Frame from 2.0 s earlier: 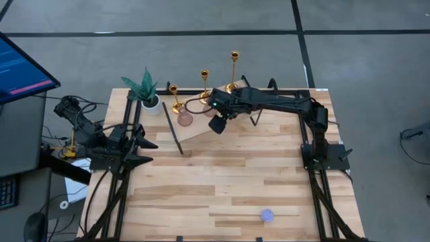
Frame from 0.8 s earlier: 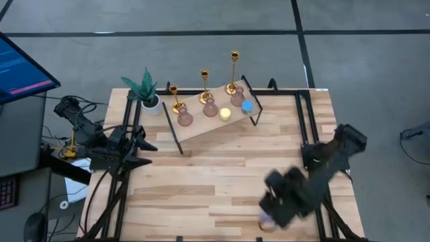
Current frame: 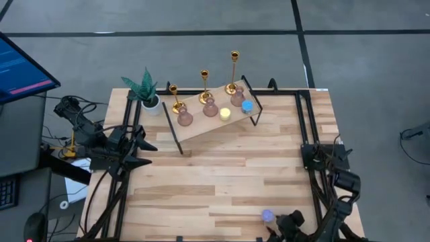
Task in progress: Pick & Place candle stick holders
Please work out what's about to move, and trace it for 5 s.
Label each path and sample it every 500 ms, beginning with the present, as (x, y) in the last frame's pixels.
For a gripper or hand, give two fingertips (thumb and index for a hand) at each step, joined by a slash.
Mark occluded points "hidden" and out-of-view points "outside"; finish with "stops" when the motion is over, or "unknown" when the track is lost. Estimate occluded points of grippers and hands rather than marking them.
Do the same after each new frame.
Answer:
purple candle: (267, 216) (267, 211) hidden hidden hidden hidden hidden (200, 128) stops
robot's right gripper: (267, 226)/(276, 217) (259, 214)/(268, 205) (256, 211)/(263, 203) (253, 205)/(260, 198) (227, 173)/(233, 164) (198, 145)/(201, 135) (192, 135)/(195, 126) (189, 131)/(193, 122) (190, 128)/(195, 119) stops

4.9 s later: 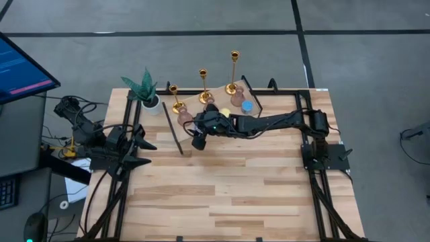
robot's left gripper: (157, 149)/(152, 161) (157, 149)/(152, 161) (157, 149)/(152, 161) (157, 149)/(152, 161) (157, 149)/(152, 161) (157, 149)/(152, 161) (149, 131)/(145, 140) (144, 121)/(144, 121) (152, 141)/(152, 141) (153, 141)/(153, 141) (158, 167)/(158, 168)
robot's right gripper: (189, 129)/(193, 119) (187, 126)/(191, 114) (200, 151)/(200, 144) (200, 141)/(200, 141) (200, 133)/(200, 133) (198, 130)/(198, 130) (228, 105)/(228, 105) (270, 116)/(270, 116) (280, 127)/(280, 127) (276, 132)/(276, 132) (273, 144)/(273, 144)

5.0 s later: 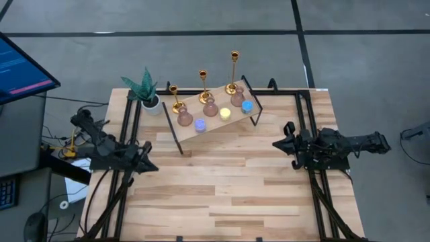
human hand: outside outside outside outside outside outside outside (9, 241)/(14, 234) (15, 231)/(21, 224) (21, 223)/(27, 217) (23, 221)/(28, 215)
robot's left gripper: (158, 167)/(158, 168) (160, 172)/(160, 172) (164, 158)/(164, 159) (156, 172)/(155, 173) (166, 156)/(166, 157) (169, 144)/(169, 145) stops
robot's right gripper: (273, 144)/(273, 144) (270, 147)/(270, 147) (273, 156)/(273, 156) (278, 161)/(278, 161) (277, 154)/(277, 154) (275, 147)/(275, 147) stops

